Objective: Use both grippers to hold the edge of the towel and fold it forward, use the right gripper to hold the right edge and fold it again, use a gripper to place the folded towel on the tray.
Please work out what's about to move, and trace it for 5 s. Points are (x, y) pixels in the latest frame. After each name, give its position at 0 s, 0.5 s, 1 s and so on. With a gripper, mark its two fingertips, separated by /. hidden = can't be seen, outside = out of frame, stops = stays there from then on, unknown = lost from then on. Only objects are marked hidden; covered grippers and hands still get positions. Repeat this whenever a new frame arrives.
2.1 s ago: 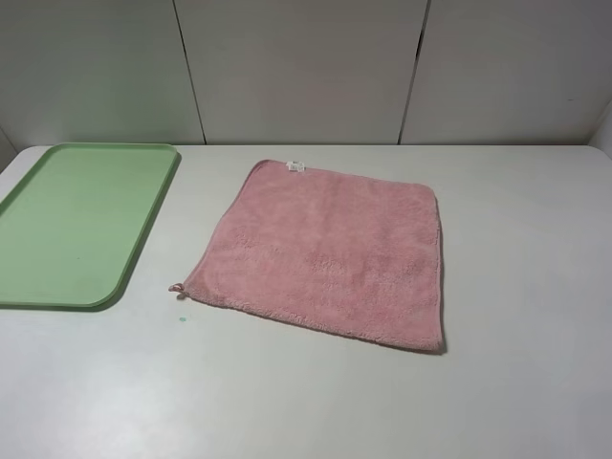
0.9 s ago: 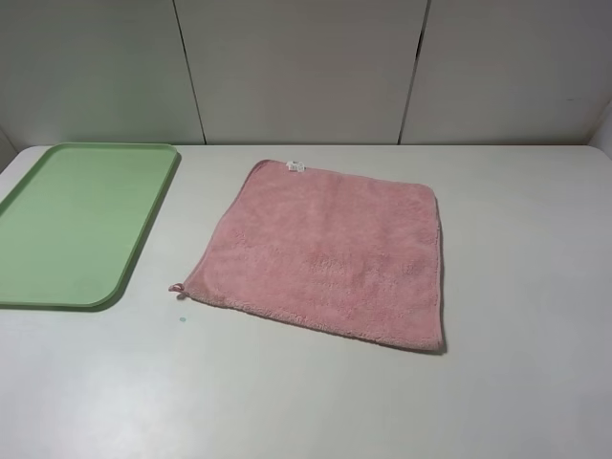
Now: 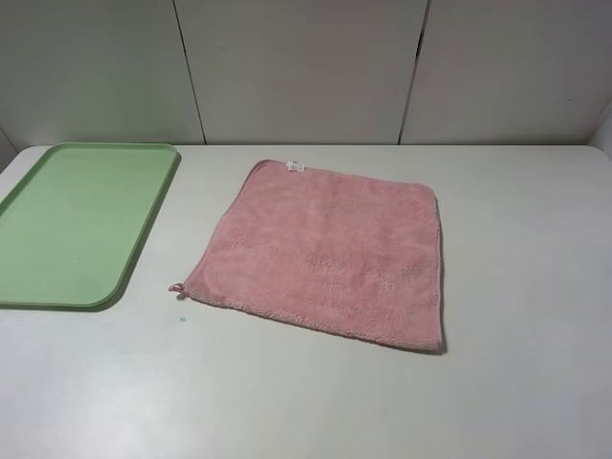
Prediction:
left gripper: outside outside outside outside outside (81, 267)/(73, 190) (109, 261)/(117, 197) (169, 283)/(186, 226) (188, 311)/(211, 256) (197, 318)/(223, 266) (196, 314)/(226, 265)
right gripper: outside outside outside outside (552, 222)/(602, 154) (517, 244)/(568, 169) (497, 269)/(527, 195) (484, 286)/(506, 217) (483, 286)/(506, 217) (482, 285)/(505, 217) (445, 303)/(471, 233)

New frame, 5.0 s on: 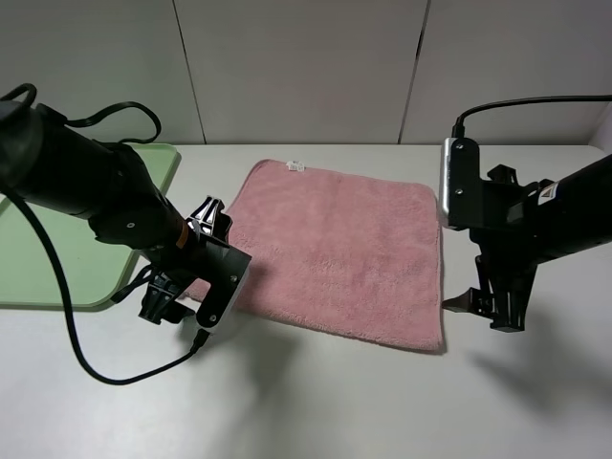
left gripper: (196, 314)/(227, 265) (196, 314)/(227, 265) (196, 314)/(227, 265) (196, 314)/(227, 265) (196, 313)/(226, 265) (199, 309)/(223, 270) (203, 300)/(214, 284) (206, 295)/(209, 289) stops
right gripper: (442, 305)/(468, 234) (432, 321)/(444, 250) (430, 350)/(430, 278) (427, 360)/(427, 289) (424, 363)/(426, 294) (424, 363)/(425, 294) (422, 360)/(424, 300) (421, 335)/(425, 303) (422, 311)/(428, 293) stops

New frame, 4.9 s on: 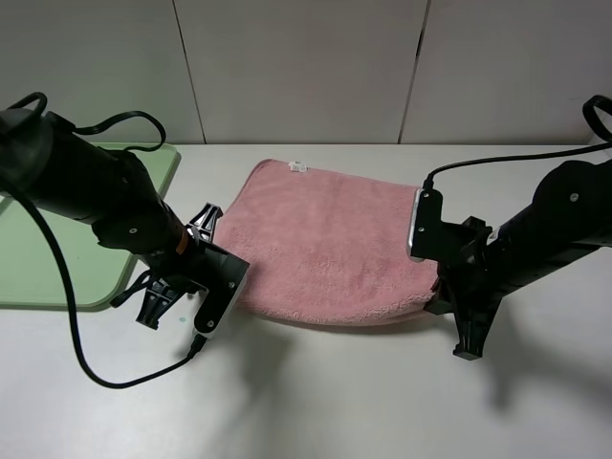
pink towel: (326, 248) (323, 244) (319, 231) (315, 227) (312, 228) (309, 228) (302, 238) (318, 233) (314, 233) (314, 230) (311, 228)
left gripper: (206, 294)/(209, 288) (198, 283)/(202, 277) (184, 256)/(188, 250) (164, 228)/(167, 223) (155, 220)/(158, 214) (151, 217)/(154, 211) (178, 201)/(181, 195) (202, 197)/(205, 192) (199, 195)/(202, 190) (200, 192)/(203, 187) (204, 190)/(206, 180)
right gripper: (424, 308)/(430, 295) (422, 305)/(429, 292) (427, 267)/(434, 256) (432, 243)/(440, 233) (429, 223)/(437, 214) (424, 201)/(432, 193) (416, 209)/(422, 201) (427, 209)/(431, 201) (420, 215)/(425, 207) (419, 212)/(424, 203) (418, 205)/(418, 193)

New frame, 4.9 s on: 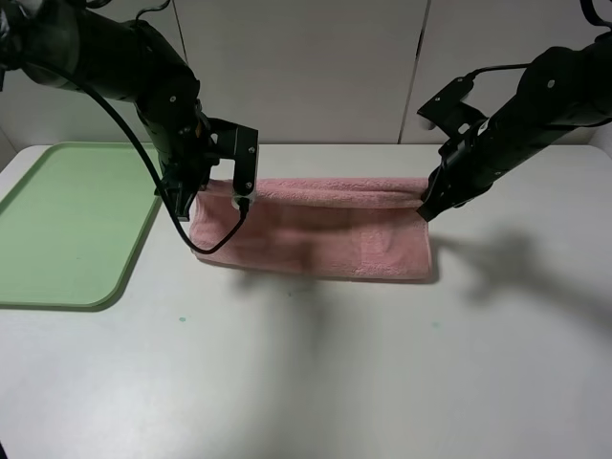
left gripper: (200, 191)/(204, 186) (215, 186)/(214, 164) (226, 189)/(221, 164) (227, 185)/(221, 160) (228, 181)/(220, 156) (219, 168)/(212, 143) (168, 118)/(172, 99) (140, 90)/(149, 75) outside outside outside
right gripper: (419, 209)/(423, 197) (413, 192)/(404, 180) (413, 192)/(404, 181) (413, 192)/(403, 180) (413, 192)/(403, 180) (413, 191)/(403, 180) (413, 191)/(403, 180) (413, 191)/(402, 180) (412, 190)/(402, 179) (411, 189)/(402, 176) (410, 185)/(401, 173)

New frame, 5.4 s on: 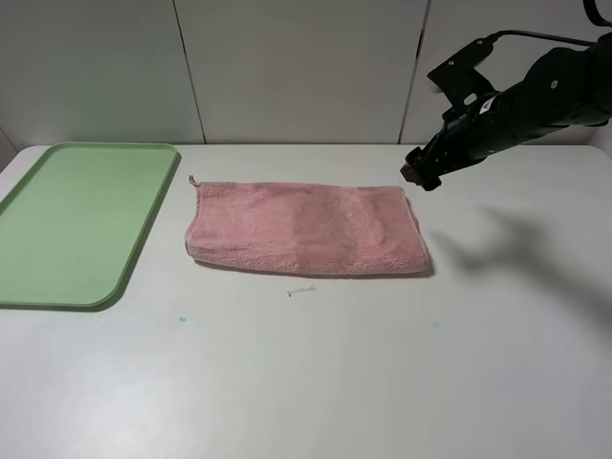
right gripper: (409, 183)/(401, 170) (409, 183)/(401, 170) (408, 181)/(400, 169) (407, 181)/(400, 168) (405, 185)/(399, 171) (402, 186)/(400, 172) (403, 191)/(402, 177) (391, 220)/(389, 197) (383, 240)/(379, 211) stops

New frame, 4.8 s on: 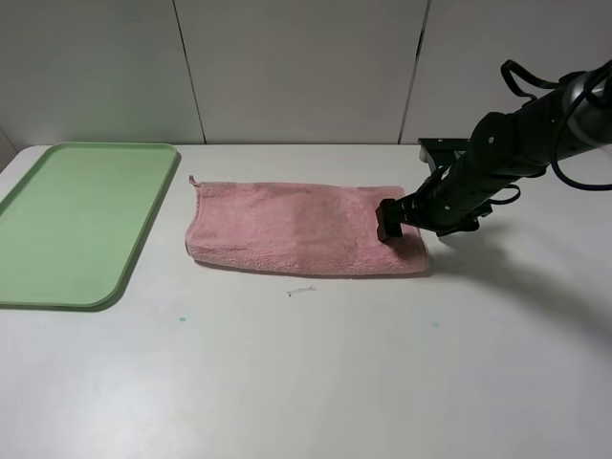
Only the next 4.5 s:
pink towel: (307, 229) (311, 229) (319, 230) (322, 230) (340, 232) (369, 234) (417, 238) (446, 231) (430, 230) (405, 236)
right gripper: (382, 242)/(378, 213) (388, 244)/(378, 220) (401, 243)/(380, 225) (405, 242)/(379, 226) (425, 237)/(398, 220) (455, 230)/(428, 212) (506, 225)/(477, 204) (530, 198)/(498, 172) (486, 179)/(452, 150) (426, 186)/(390, 157)

